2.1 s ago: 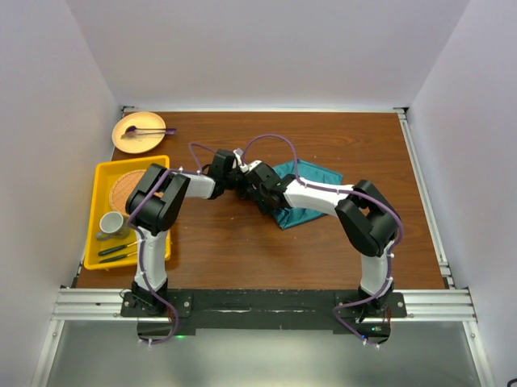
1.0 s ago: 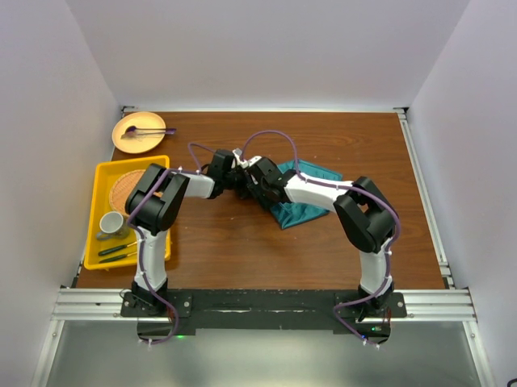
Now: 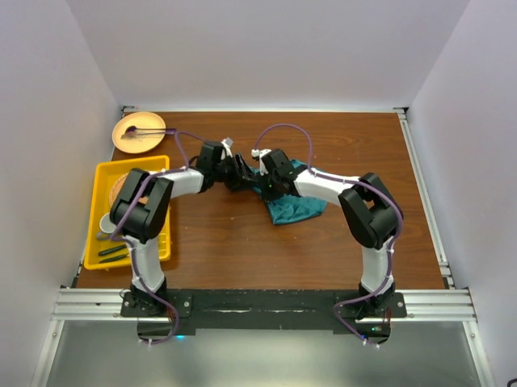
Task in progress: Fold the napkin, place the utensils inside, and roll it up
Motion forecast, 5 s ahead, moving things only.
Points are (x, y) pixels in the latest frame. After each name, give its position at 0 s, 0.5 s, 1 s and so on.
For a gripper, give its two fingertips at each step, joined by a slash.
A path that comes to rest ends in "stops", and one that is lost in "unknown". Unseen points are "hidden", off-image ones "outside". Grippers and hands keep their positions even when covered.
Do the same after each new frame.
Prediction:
teal cloth napkin: (291, 193) (287, 196) (288, 198) (289, 201) (289, 203) (287, 208) stops
robot's left gripper: (252, 185)/(259, 180) (235, 195)/(249, 186) (245, 198)/(257, 186) (252, 192)/(254, 189) (252, 191)/(253, 191) (248, 199)/(248, 198) (247, 203)/(247, 203) (246, 206)/(247, 206) (224, 202)/(239, 192) (237, 213)/(250, 204) (250, 215)/(260, 203)
robot's right gripper: (265, 199)/(265, 199) (258, 200)/(259, 200) (260, 204)/(260, 204) (259, 204)/(260, 204) (260, 204)/(263, 203) (249, 212)/(263, 204) (246, 216)/(259, 208) (250, 213)/(251, 212) (251, 214)/(252, 214) (255, 212)/(256, 212) (257, 211)/(257, 211)

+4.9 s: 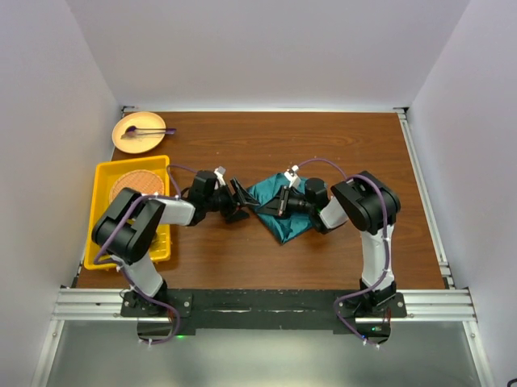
teal cloth napkin: (284, 206) (285, 207) (286, 212) (287, 217) (287, 215) (288, 216) (285, 212) (282, 204) (286, 204) stops
robot's left gripper: (249, 215)/(259, 204) (256, 209)/(263, 200) (257, 208)/(260, 205) (259, 209)/(259, 208) (258, 210)/(259, 210) (257, 212)/(258, 212) (232, 208)/(244, 199) (247, 210)/(251, 208) (264, 191)/(264, 191) (267, 193)/(267, 193) (268, 193)/(268, 193)
robot's right gripper: (257, 211)/(257, 211) (256, 213)/(257, 213) (260, 216)/(260, 216) (258, 217)/(272, 211) (249, 230)/(264, 221) (258, 226)/(259, 226) (262, 221)/(263, 221) (261, 213)/(262, 213) (264, 212)/(264, 213) (267, 214)/(268, 214) (271, 214)/(279, 215)

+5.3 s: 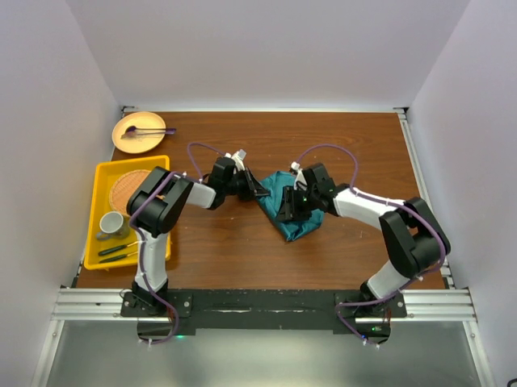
teal cloth napkin: (290, 204) (289, 206) (290, 206) (290, 203) (290, 203) (291, 203) (274, 201) (271, 203) stops
robot's left gripper: (268, 193)/(268, 193) (271, 192)/(271, 192) (270, 193)/(270, 193) (270, 194)/(270, 194) (270, 194)/(270, 194) (252, 191)/(258, 188) (231, 210)/(249, 202) (238, 202)/(249, 195) (242, 200)/(242, 199) (240, 203)/(240, 203) (239, 204)/(239, 203)
robot's right gripper: (275, 221)/(284, 221) (281, 232)/(281, 232) (272, 213)/(288, 208) (259, 215)/(275, 207) (262, 215)/(273, 209) (266, 211)/(268, 210) (252, 210)/(254, 210) (246, 214)/(247, 214) (249, 212)/(252, 212) (244, 226)/(257, 214) (251, 217)/(252, 217)

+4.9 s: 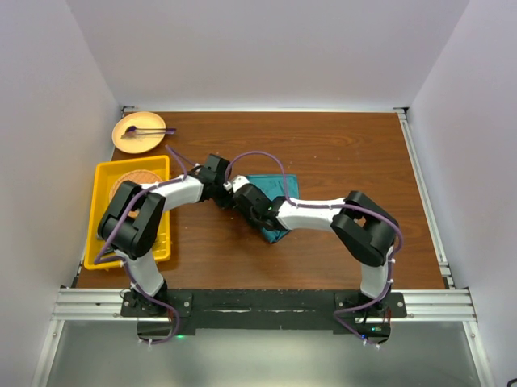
teal cloth napkin: (268, 203) (262, 201) (262, 199) (262, 199) (263, 200) (262, 198) (258, 198) (254, 204) (255, 208) (257, 207) (258, 204)
robot's left gripper: (239, 204)/(239, 204) (219, 207)/(236, 199) (239, 206)/(242, 205) (244, 198)/(244, 198) (248, 196)/(248, 196) (249, 195)/(249, 195) (242, 195)/(244, 193) (216, 196)/(231, 188) (226, 200)/(239, 195) (230, 194)/(236, 192) (233, 193)/(238, 190)
robot's right gripper: (251, 217)/(253, 216) (246, 214)/(247, 213) (245, 213)/(246, 214) (245, 214)/(245, 214) (255, 211)/(265, 208) (247, 227)/(260, 212) (244, 212)/(245, 211) (239, 216)/(240, 216) (237, 219)/(238, 219) (238, 214)/(241, 215) (232, 224)/(250, 212)

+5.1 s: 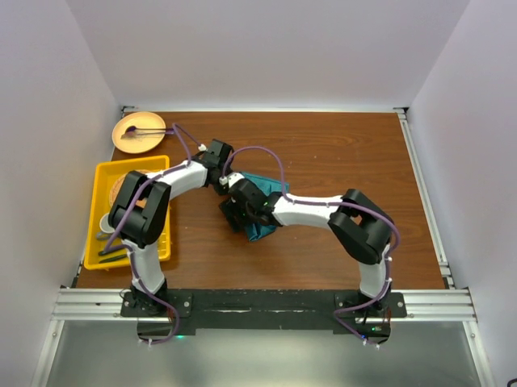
robot's left gripper: (233, 193)/(239, 191) (232, 193)/(238, 190) (220, 197)/(240, 190) (226, 193)/(239, 187) (230, 190)/(230, 190) (232, 189)/(233, 189) (223, 193)/(237, 190) (227, 195)/(232, 194) (242, 198)/(243, 198) stops
robot's right gripper: (233, 224)/(250, 212) (242, 208)/(243, 208) (237, 209)/(237, 209) (237, 210)/(237, 210) (235, 208)/(242, 209) (232, 218)/(247, 209) (239, 214)/(240, 214) (239, 215)/(240, 215) (240, 216)/(241, 216) (241, 217)/(250, 215) (254, 221)/(262, 219)

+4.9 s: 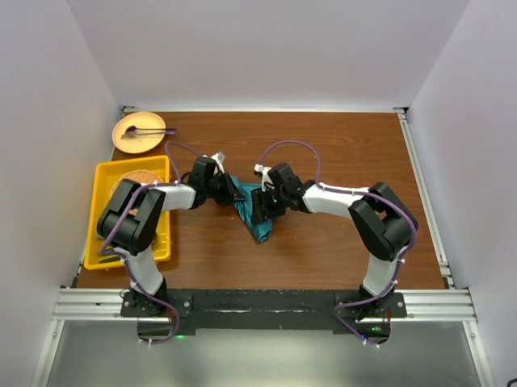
robot's left gripper: (243, 198)/(244, 197) (235, 192)/(237, 190) (232, 188)/(235, 187) (230, 185)/(232, 184) (226, 179)/(232, 176) (207, 185)/(216, 180) (210, 205)/(219, 199) (221, 201)/(231, 195) (232, 192)/(236, 190) (232, 190)/(236, 188) (234, 189)/(237, 186)
robot's right gripper: (253, 221)/(262, 218) (255, 221)/(262, 219) (254, 222)/(262, 219) (253, 223)/(264, 218) (246, 214)/(265, 200) (241, 221)/(255, 207) (244, 213)/(248, 210) (240, 209)/(241, 208) (242, 214)/(243, 214) (247, 215)/(256, 213) (265, 230)/(277, 225)

